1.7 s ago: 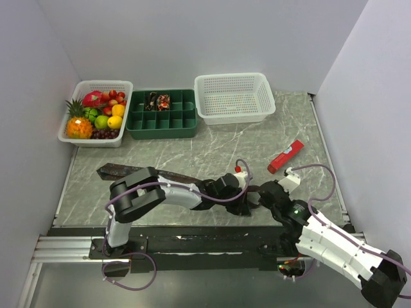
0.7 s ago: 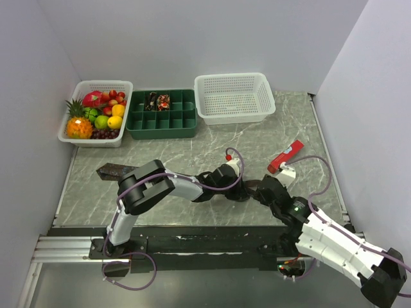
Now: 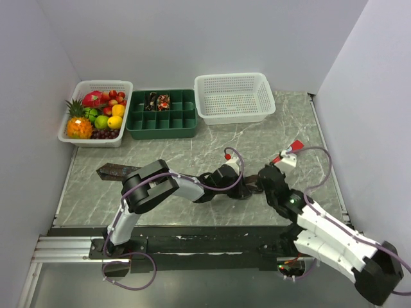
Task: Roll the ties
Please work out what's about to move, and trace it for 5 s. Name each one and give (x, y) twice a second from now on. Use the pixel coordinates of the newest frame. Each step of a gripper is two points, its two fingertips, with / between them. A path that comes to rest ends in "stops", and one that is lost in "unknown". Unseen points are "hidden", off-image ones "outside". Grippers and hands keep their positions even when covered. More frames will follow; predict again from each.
robot's left gripper: (251, 194)/(251, 194) (250, 191)/(250, 191) (248, 188)/(248, 188) (248, 186)/(248, 186) (248, 184)/(248, 184) (248, 184)/(248, 184) (248, 184)/(248, 184) (247, 183)/(247, 183) (217, 164)/(231, 165) (124, 169)/(135, 156) (101, 182)/(109, 164)
robot's right gripper: (262, 173)/(262, 173) (257, 167)/(257, 167) (259, 177)/(259, 177) (258, 184)/(258, 184) (255, 176)/(255, 176) (254, 171)/(254, 171) (261, 177)/(261, 177) (262, 182)/(262, 182) (261, 181)/(261, 181) (255, 165)/(255, 165) (195, 162)/(195, 162)

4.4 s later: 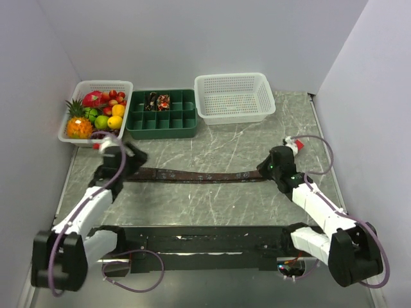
dark brown patterned tie: (180, 176) (180, 176) (180, 176) (179, 176) (188, 177) (196, 177) (199, 177) (202, 177) (204, 176) (209, 177) (212, 178)
robot's left gripper: (133, 167)/(146, 155) (102, 182)/(110, 165) (98, 182)/(106, 165) (97, 178)/(105, 161) (99, 178)/(107, 161) (111, 180)/(118, 166) (121, 172)/(129, 161) (120, 173)/(126, 165) (125, 165)/(126, 164) (128, 166)/(128, 166) (130, 164)/(130, 164)
robot's right gripper: (258, 167)/(258, 167) (203, 160)/(203, 160) (182, 173)/(182, 173) (183, 174)/(183, 174) (196, 177)/(196, 177) (206, 175)/(206, 175) (206, 170)/(206, 170) (168, 166)/(168, 166) (160, 169)/(160, 169) (153, 167)/(153, 167) (152, 168)/(152, 168)

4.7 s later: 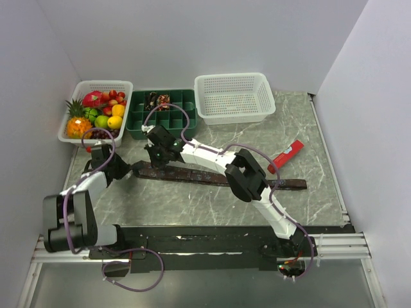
dark brown patterned tie: (212, 178) (213, 178) (214, 178) (214, 178) (219, 178) (221, 178) stops
robot's left gripper: (131, 167)/(131, 167) (132, 166)/(132, 166) (139, 165)/(139, 165) (147, 167)/(147, 167) (150, 167)/(150, 167) (153, 167)/(153, 167) (165, 173)/(165, 173) (166, 172)/(166, 172) (167, 171)/(167, 171) (163, 172)/(170, 167) (162, 160)/(162, 160)
robot's right gripper: (153, 167)/(153, 167) (154, 172)/(154, 172) (151, 173)/(151, 173) (151, 172)/(151, 172) (157, 170)/(157, 170) (165, 161)/(165, 161) (175, 169)/(175, 169) (170, 161)/(170, 161) (165, 164)/(165, 164) stops

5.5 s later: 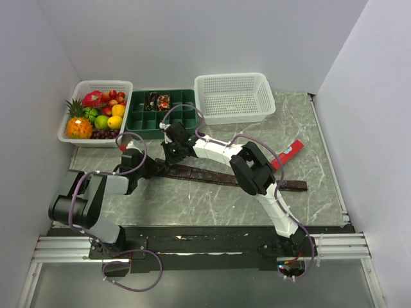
robot's left gripper: (163, 166)/(163, 166) (164, 164)/(164, 164) (165, 164)/(165, 164) (164, 165)/(164, 165) (164, 165)/(164, 165) (164, 165)/(164, 165) (163, 165)/(163, 165) (163, 165)/(163, 165) (163, 166)/(163, 166) (148, 161)/(158, 153) (153, 170)/(158, 165)
robot's right gripper: (167, 165)/(167, 165) (170, 166)/(170, 166) (173, 168)/(173, 168) (174, 168)/(174, 168) (172, 165)/(172, 165) (169, 174)/(169, 174) (169, 174)/(169, 174) (166, 169)/(166, 169) stops

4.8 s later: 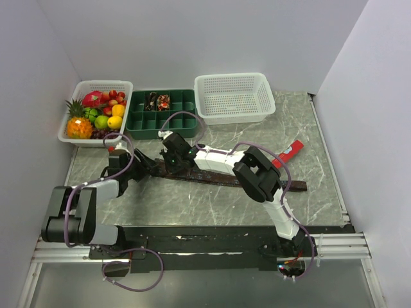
dark brown patterned tie: (223, 179) (223, 179) (220, 178) (218, 178) (219, 178) (223, 179) (227, 179) (230, 180) (235, 181) (239, 182) (240, 182)
robot's left gripper: (149, 171)/(157, 163) (157, 169)/(157, 168) (153, 165)/(153, 165) (152, 164)/(152, 164) (158, 164)/(158, 164) (163, 164)/(163, 164) (163, 165)/(163, 165) (171, 168)/(173, 168) (178, 168)/(184, 167) (181, 170)/(188, 169) (182, 171)/(189, 170)
robot's right gripper: (168, 170)/(168, 170) (168, 170)/(168, 170) (164, 169)/(164, 169) (161, 167)/(161, 167) (159, 169)/(159, 169) (165, 169)/(165, 169) (175, 165)/(175, 165) (186, 159)/(186, 159) (185, 163)/(185, 163) (185, 161)/(185, 161) (188, 168)/(188, 168)

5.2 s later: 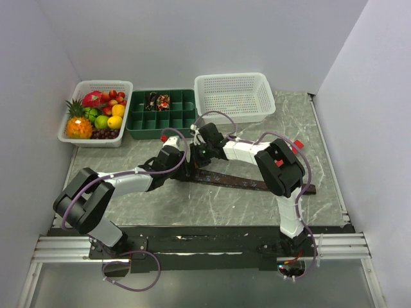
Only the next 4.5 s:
robot's right gripper: (189, 169)/(189, 169) (189, 170)/(189, 170) (189, 171)/(189, 171) (189, 171)/(189, 171) (184, 168)/(184, 168) (179, 169)/(179, 169) (184, 166)/(184, 166) (190, 170)/(190, 170) stops

